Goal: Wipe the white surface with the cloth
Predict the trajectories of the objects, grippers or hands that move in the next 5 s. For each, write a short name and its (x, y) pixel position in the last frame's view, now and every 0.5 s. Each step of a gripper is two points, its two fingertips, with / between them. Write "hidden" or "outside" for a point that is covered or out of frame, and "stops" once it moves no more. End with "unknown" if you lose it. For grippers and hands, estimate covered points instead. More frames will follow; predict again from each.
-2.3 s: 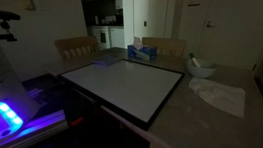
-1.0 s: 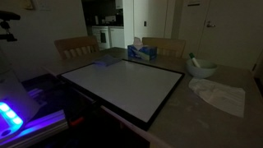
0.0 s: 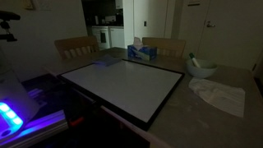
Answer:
gripper: outside outside/(71, 1) (84, 6)/(74, 9) (91, 28)/(83, 30) (93, 38)/(85, 39) (93, 37)/(85, 39) (95, 46)/(88, 47) (101, 54)/(94, 54) (104, 57)/(98, 56) stops

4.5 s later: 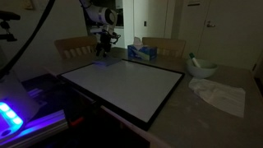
gripper: (104, 57)/(98, 56) (104, 57)/(98, 56) (108, 57)/(101, 56) (113, 58)/(104, 54) (112, 57)/(102, 54) (114, 60)/(105, 57) (115, 60)/(107, 57) (113, 60)/(107, 59) (111, 60)/(108, 59) (113, 63)/(109, 60) (113, 63)/(111, 62)

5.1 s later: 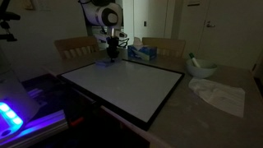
folded blue cloth: (108, 61) (109, 62) (111, 62) (114, 63) (115, 63) (118, 64) (122, 65) (126, 67) (131, 69) (136, 71) (138, 72)
gripper: (112, 63)/(111, 62) (113, 63)/(112, 62) (114, 63)/(113, 63) (119, 65)/(118, 64) (119, 64)/(118, 64) (122, 65)/(121, 65) (126, 66)/(125, 66) (130, 67)/(130, 67) (135, 69)/(134, 69) (142, 72)/(141, 72) (143, 72)/(142, 72)

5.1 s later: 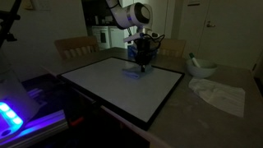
folded blue cloth: (138, 72) (144, 74) (152, 76) (158, 78) (163, 80) (163, 80) (162, 82) (160, 84) (155, 84) (148, 82) (145, 80)
gripper: (143, 72)/(142, 72) (149, 74)/(148, 74) (158, 77)/(157, 77) (163, 78)/(162, 78) (168, 79)/(167, 80) (168, 80)/(167, 80) (169, 81)/(167, 81) (167, 84)/(165, 84) (162, 85)/(160, 85) (152, 81)/(151, 81) (151, 81)/(150, 81)

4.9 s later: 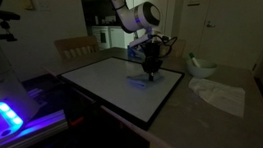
folded blue cloth: (145, 80) (143, 79) (134, 73) (123, 70) (118, 69) (119, 69) (115, 69) (104, 67) (96, 65) stops
gripper: (151, 81)/(150, 81) (149, 79)/(148, 79) (140, 74)/(139, 74) (128, 71)/(126, 71) (124, 70)/(123, 70) (125, 70)/(124, 70) (120, 70)/(119, 70) (106, 68)/(105, 68) (101, 67)/(99, 67) (100, 64)/(99, 64) (100, 63)/(99, 63)

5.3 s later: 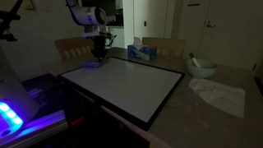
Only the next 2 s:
folded blue cloth: (95, 63) (89, 63) (81, 66) stops
gripper: (100, 63)/(99, 63) (95, 63)/(93, 63) (88, 66)/(86, 66) stops

